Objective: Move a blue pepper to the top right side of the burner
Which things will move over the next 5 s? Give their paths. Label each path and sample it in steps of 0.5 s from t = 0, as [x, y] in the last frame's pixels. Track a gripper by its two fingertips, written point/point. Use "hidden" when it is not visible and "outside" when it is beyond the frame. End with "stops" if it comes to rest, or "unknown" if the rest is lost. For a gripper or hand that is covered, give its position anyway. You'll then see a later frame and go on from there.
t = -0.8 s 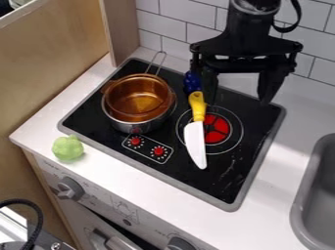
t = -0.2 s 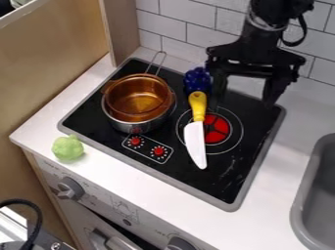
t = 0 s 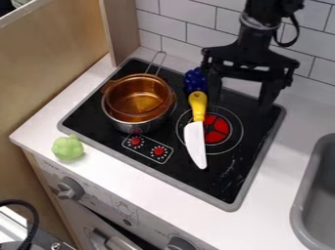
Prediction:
blue toy berry cluster: [198, 82] [198, 82] [198, 82] [198, 82] [198, 82] [198, 82] [198, 82] [198, 82] [201, 83] [203, 83] [211, 76]
black robot gripper: [212, 105]/[263, 112] [215, 108]/[266, 118] [210, 109]/[260, 120] [206, 99]/[254, 109] [207, 80]/[252, 92] [197, 69]/[236, 85] [185, 68]/[221, 85] [180, 72]/[216, 89] [184, 77]/[219, 92] [186, 78]/[220, 91] [194, 74]/[228, 83]

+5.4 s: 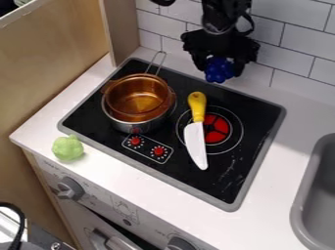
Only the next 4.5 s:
blue toy berry cluster: [219, 69] [247, 69] [272, 87] [275, 99] [279, 108] [281, 111] [282, 115] [283, 118] stops
black robot gripper: [202, 70]/[236, 76] [229, 70]/[265, 76] [254, 87]/[291, 92] [257, 97]/[294, 103] [261, 104]/[299, 110] [262, 106]/[301, 114] [260, 108]/[301, 116] [255, 106]/[299, 114] [249, 103]/[294, 115] [244, 101]/[291, 115]

